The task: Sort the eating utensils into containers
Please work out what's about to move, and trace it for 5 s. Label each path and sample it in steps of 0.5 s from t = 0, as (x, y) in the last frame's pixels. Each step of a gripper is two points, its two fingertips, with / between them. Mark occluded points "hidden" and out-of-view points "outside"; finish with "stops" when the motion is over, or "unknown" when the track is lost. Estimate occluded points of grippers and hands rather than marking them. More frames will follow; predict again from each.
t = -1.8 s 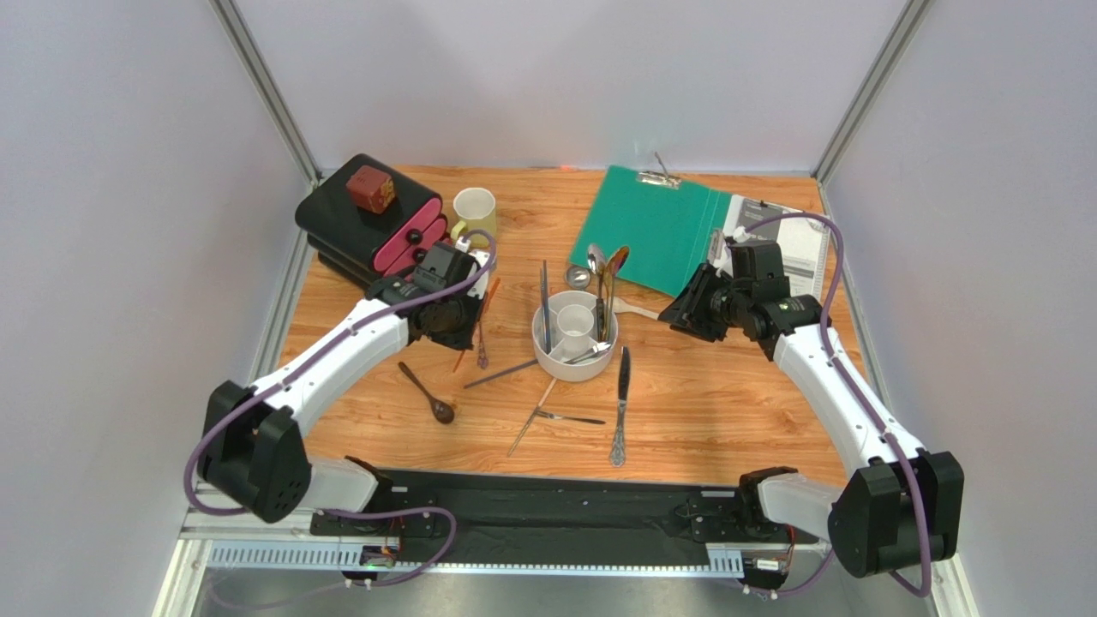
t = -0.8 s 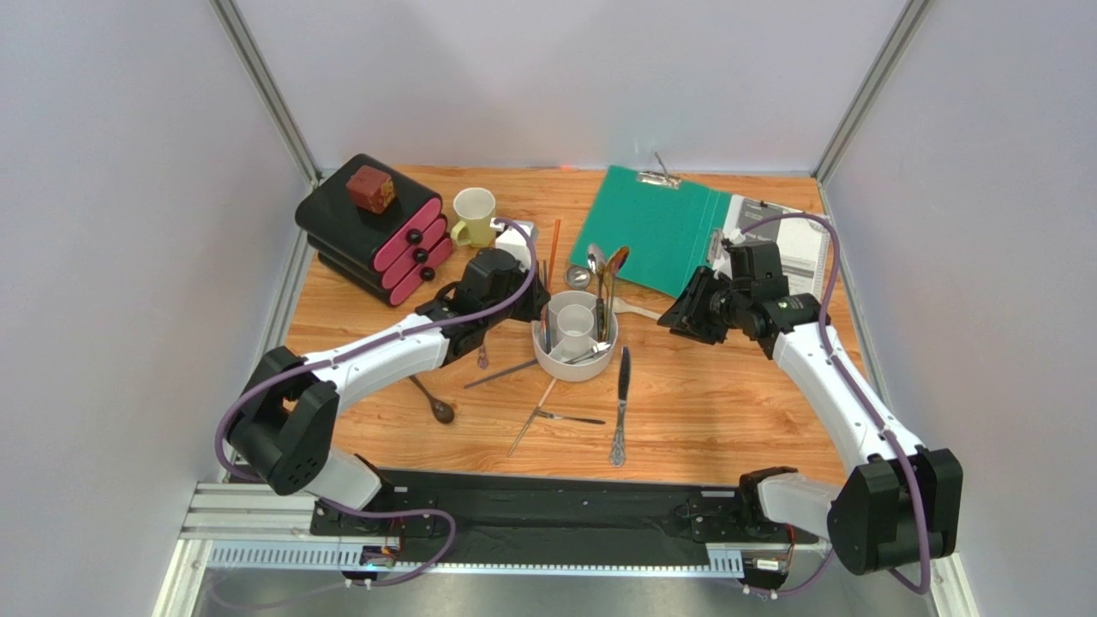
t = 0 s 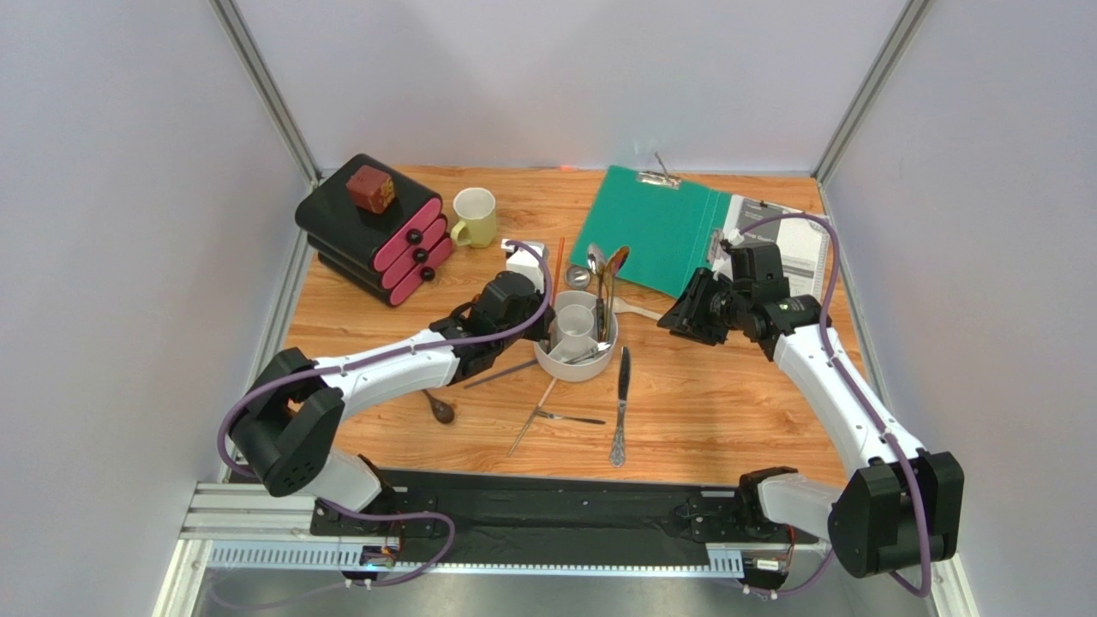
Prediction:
robot's left gripper: (552, 312)/(552, 312) (547, 327)/(547, 327) (540, 324)/(551, 326) (526, 290)/(542, 292) (472, 313)/(491, 315) (461, 363)/(483, 369) (480, 378)/(499, 386) (489, 373)/(507, 381) (498, 379)/(503, 381) (496, 397)/(496, 397) (488, 402)/(488, 402)

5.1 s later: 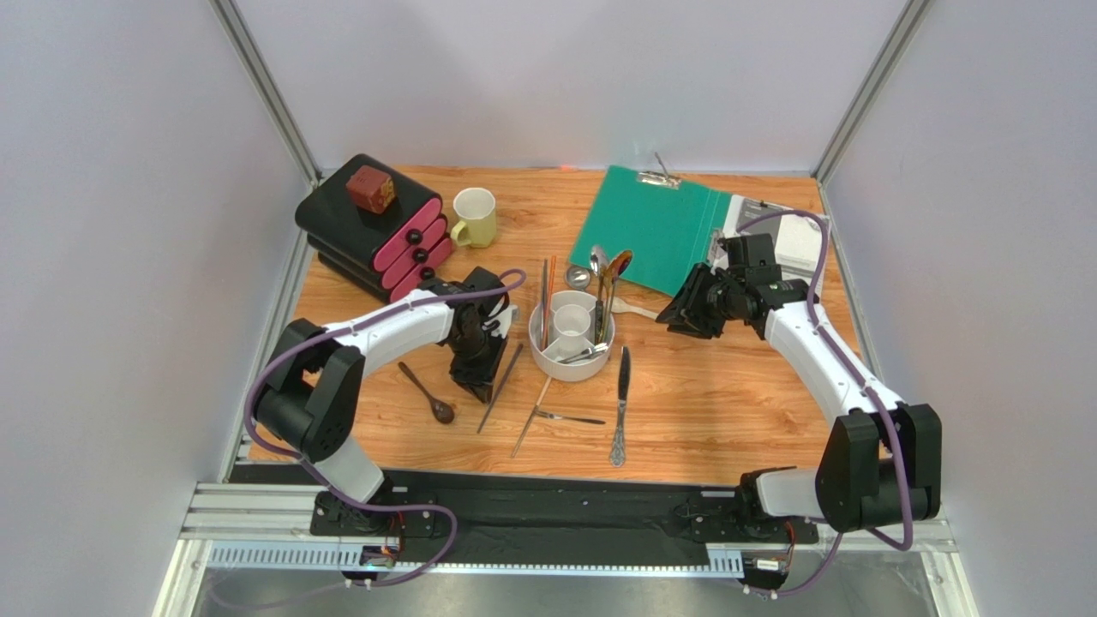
dark grey chopstick: (500, 387) (499, 389) (502, 394) (499, 335) (520, 282) (533, 268) (547, 293) (550, 302) stops
robot's left gripper: (487, 401)/(489, 401) (500, 384)/(506, 385) (505, 390)/(505, 390) (498, 348)/(498, 348) (522, 272)/(522, 272) (534, 264)/(534, 264) (546, 291)/(546, 291) (545, 306)/(546, 306) (536, 299)/(545, 302) (536, 286)/(545, 289) (488, 346)/(501, 348)

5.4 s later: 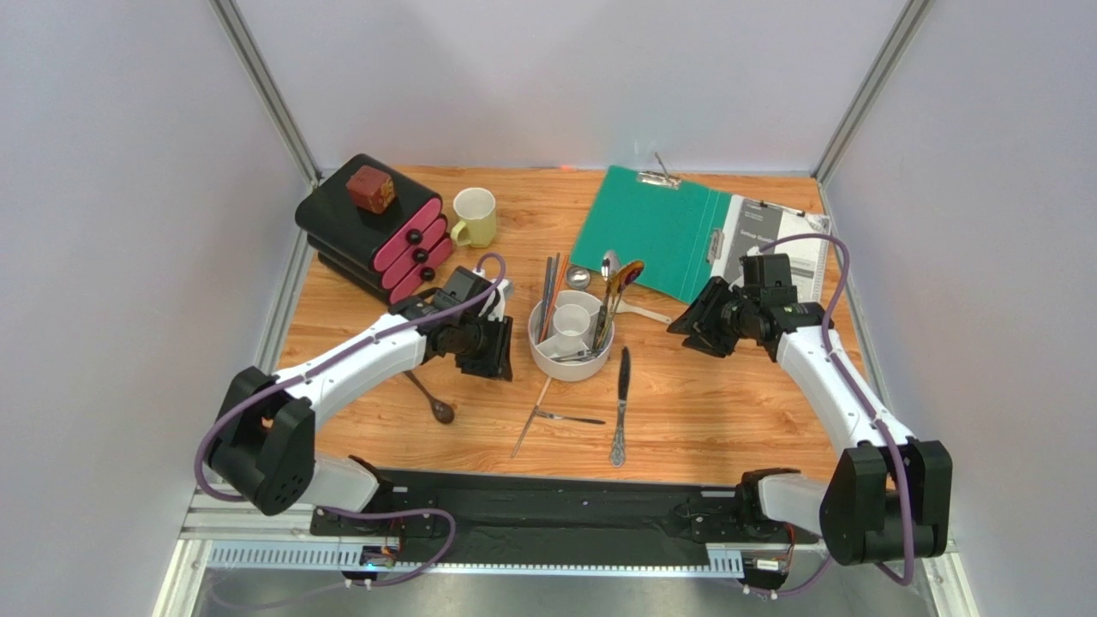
pale metallic chopstick: (531, 418) (531, 418) (533, 415) (533, 413) (533, 413) (533, 413) (533, 413) (533, 413) (536, 412) (522, 421) (502, 426)
robot's left gripper: (498, 376)/(511, 378) (515, 390)/(530, 391) (527, 392)/(543, 394) (529, 394)/(543, 396) (529, 395)/(543, 396) (510, 394)/(531, 396) (500, 407)/(521, 408) (507, 417)/(526, 419) (526, 423)/(534, 425) (523, 427)/(523, 427) (491, 430)/(503, 432)

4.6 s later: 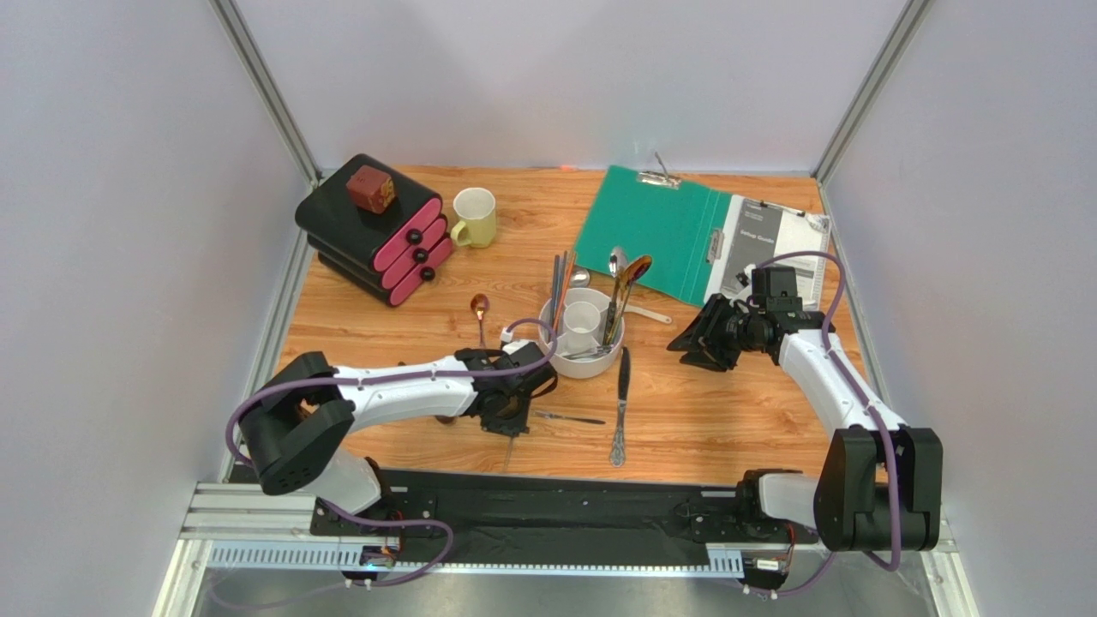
pale metallic chopstick: (518, 423) (499, 427) (499, 429) (502, 431) (486, 413) (530, 274) (547, 269) (557, 279) (558, 291) stops
robot's left gripper: (513, 432)/(513, 432) (490, 427)/(503, 429) (494, 410)/(506, 412) (508, 411)/(508, 411) (490, 376)/(490, 376) (537, 252)/(537, 252) (554, 248)/(554, 248) (557, 258)/(557, 258) (556, 282)/(556, 282) (557, 291)/(557, 291) (547, 298)/(558, 300)

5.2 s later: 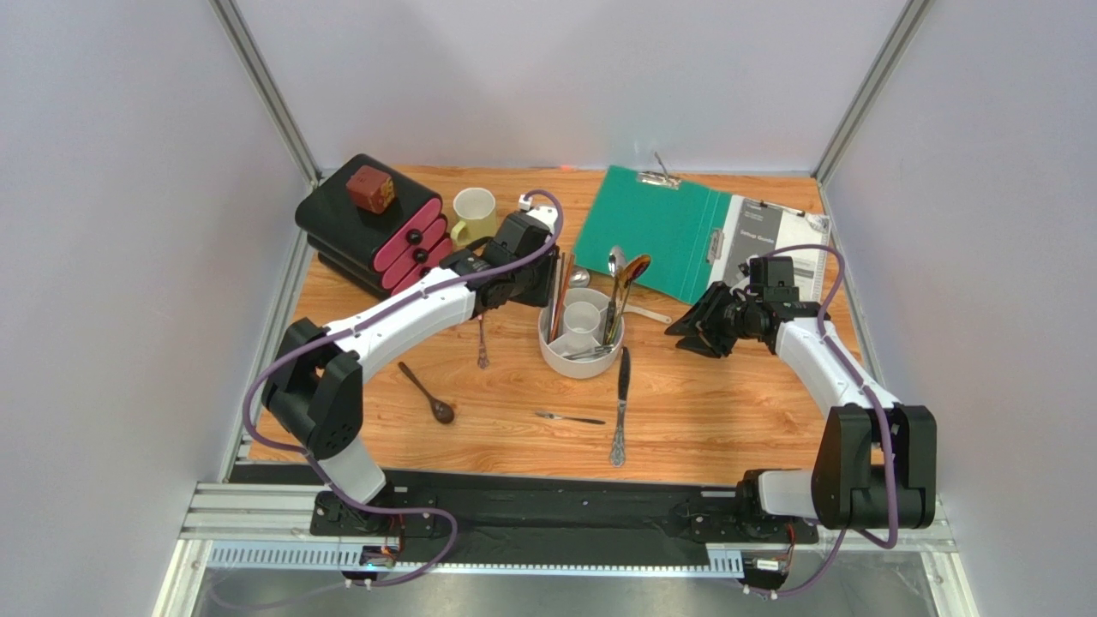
dark wooden spoon: (428, 396) (428, 396) (428, 396) (428, 396) (428, 396) (429, 396) (433, 394) (436, 392) (438, 392) (442, 392) (497, 302)
robot's left gripper: (538, 291)/(550, 294) (465, 306)/(480, 306) (424, 366)/(441, 360) (409, 384)/(434, 373) (411, 398)/(435, 386) (418, 396)/(435, 389) (431, 388)/(431, 388) (426, 392)/(438, 388) (435, 388)/(435, 388) (442, 389)/(442, 389) (493, 289)/(493, 289)

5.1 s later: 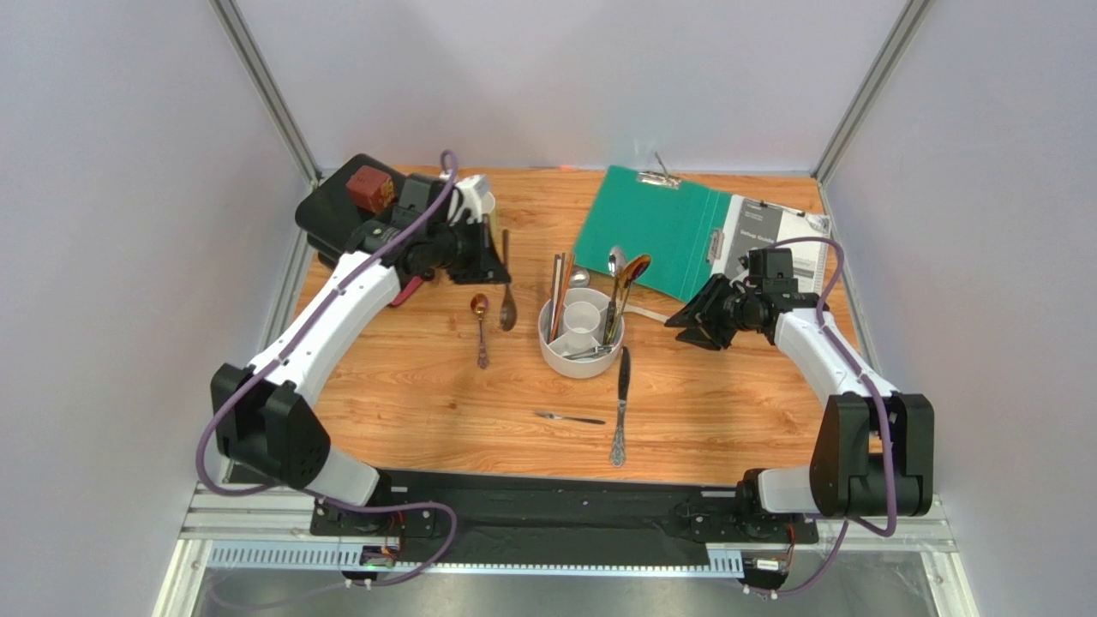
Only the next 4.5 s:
dark wooden spoon: (507, 284) (564, 262) (591, 244) (591, 261) (586, 258) (584, 295) (582, 306) stops
robot's left gripper: (510, 280)/(510, 280) (577, 254)/(577, 254) (593, 241)/(593, 241) (594, 258)/(594, 258) (588, 257)/(588, 257) (588, 292)/(588, 292) (579, 306)/(588, 311) (494, 264)/(509, 266) (474, 320)/(488, 321) (475, 328)/(489, 329)

